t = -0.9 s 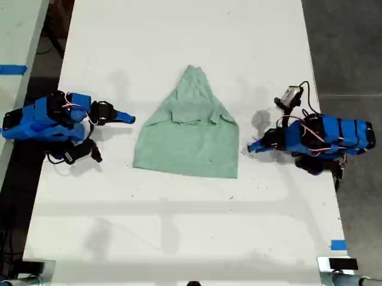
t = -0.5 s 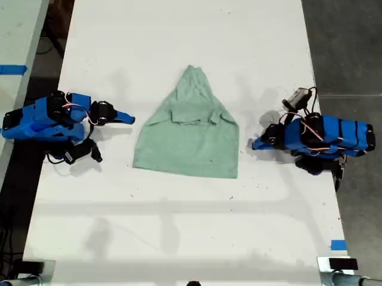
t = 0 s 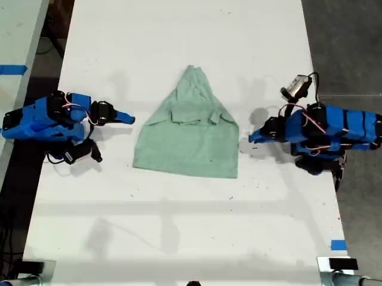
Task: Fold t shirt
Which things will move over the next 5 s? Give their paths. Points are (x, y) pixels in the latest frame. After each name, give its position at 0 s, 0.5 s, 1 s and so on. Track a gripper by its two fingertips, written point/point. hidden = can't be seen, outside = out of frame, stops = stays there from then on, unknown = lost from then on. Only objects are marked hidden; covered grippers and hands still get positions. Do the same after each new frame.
green t-shirt: (189, 134) (189, 134) (191, 135) (195, 136) (198, 137) stops
robot's right gripper: (254, 140)/(256, 141) (241, 142)/(249, 144) (251, 140)/(252, 140) (228, 141)/(229, 141) (210, 146)/(217, 146) (236, 136)/(238, 136) (248, 149)/(249, 150) (251, 144)/(252, 145) (253, 145)/(254, 147) stops

